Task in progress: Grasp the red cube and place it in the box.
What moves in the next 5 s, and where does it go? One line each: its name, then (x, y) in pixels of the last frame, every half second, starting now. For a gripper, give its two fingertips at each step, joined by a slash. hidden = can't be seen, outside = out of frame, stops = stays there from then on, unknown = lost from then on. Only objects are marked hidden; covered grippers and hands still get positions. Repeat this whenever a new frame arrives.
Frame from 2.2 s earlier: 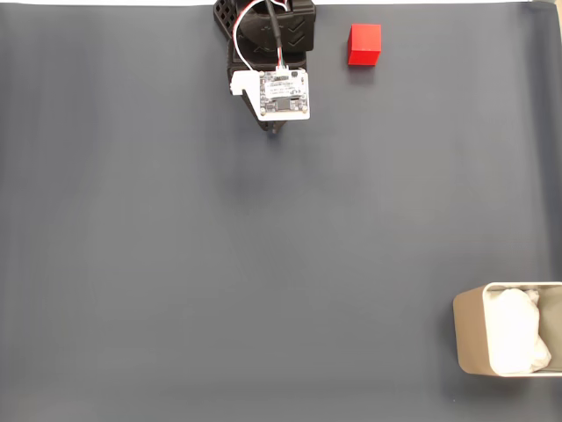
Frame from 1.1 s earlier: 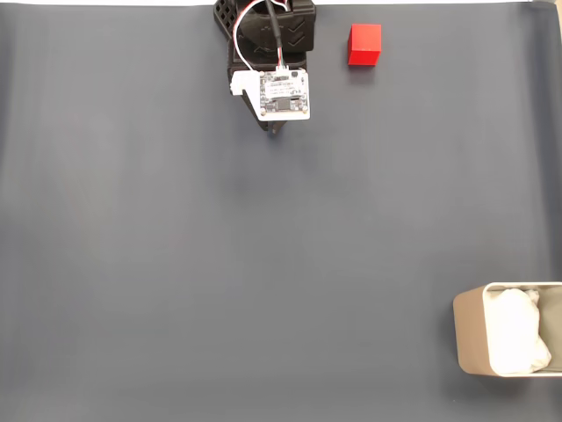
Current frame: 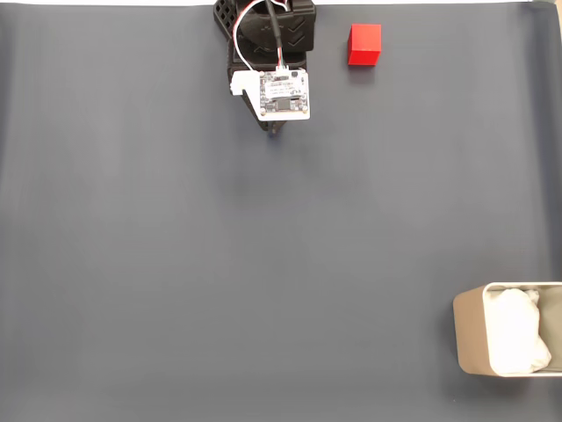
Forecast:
gripper: (267, 130)/(274, 132) (264, 146)/(273, 148) (266, 148)/(276, 149) (267, 150)/(279, 151) (318, 129)/(330, 126) (380, 100)/(391, 93) (399, 46)/(409, 38) (403, 22)/(412, 8) (395, 18)/(401, 0) (384, 28)/(388, 0) (379, 38)/(383, 3)

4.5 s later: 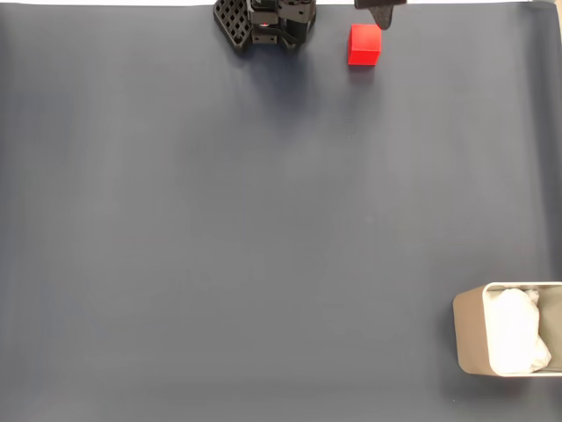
red cube: (364, 44) (364, 44) (364, 44) (364, 44) (364, 44) (364, 44) (364, 44) (363, 45) (361, 46) (387, 39) (416, 41)
gripper: (384, 28)/(388, 0) (379, 38)/(383, 3) (374, 47)/(377, 5) (369, 56)/(373, 8) (367, 61)/(370, 15) (366, 65)/(368, 18) (364, 66)/(367, 21) (363, 64)/(366, 28) (363, 63)/(365, 34) (388, 58)/(392, 27) (417, 60)/(423, 27)

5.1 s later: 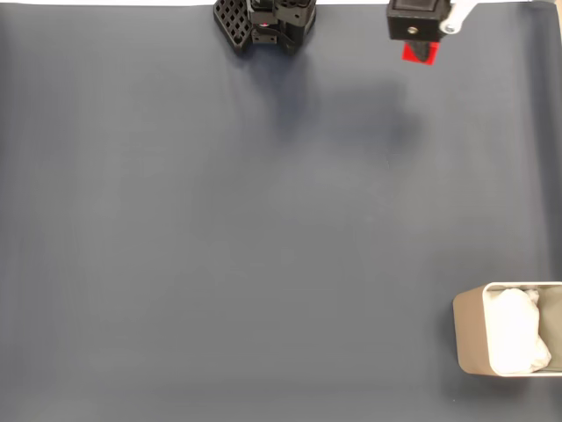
red cube: (422, 42) (450, 99) (478, 157) (505, 211) (531, 252) (542, 282) (537, 313) (530, 329) (528, 331) (530, 330) (520, 326)
gripper: (423, 61)/(429, 28) (446, 117)/(459, 88) (470, 174)/(488, 147) (494, 229)/(518, 204) (519, 270)/(544, 246) (530, 299)/(557, 277) (521, 330)/(552, 308) (512, 346)/(545, 325) (511, 348)/(544, 326) (514, 346)/(547, 325) (511, 342)/(551, 313)

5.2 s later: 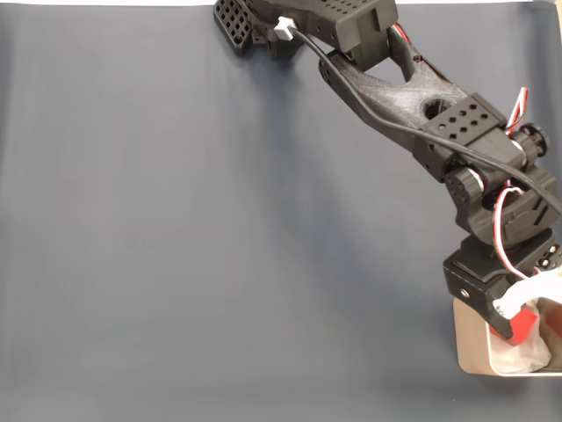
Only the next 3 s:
gripper: (509, 338)/(553, 305) (509, 339)/(552, 306) (431, 320)/(463, 299) (333, 295)/(350, 289) (274, 213)/(285, 214) (268, 150)/(277, 153) (267, 132)/(275, 134)

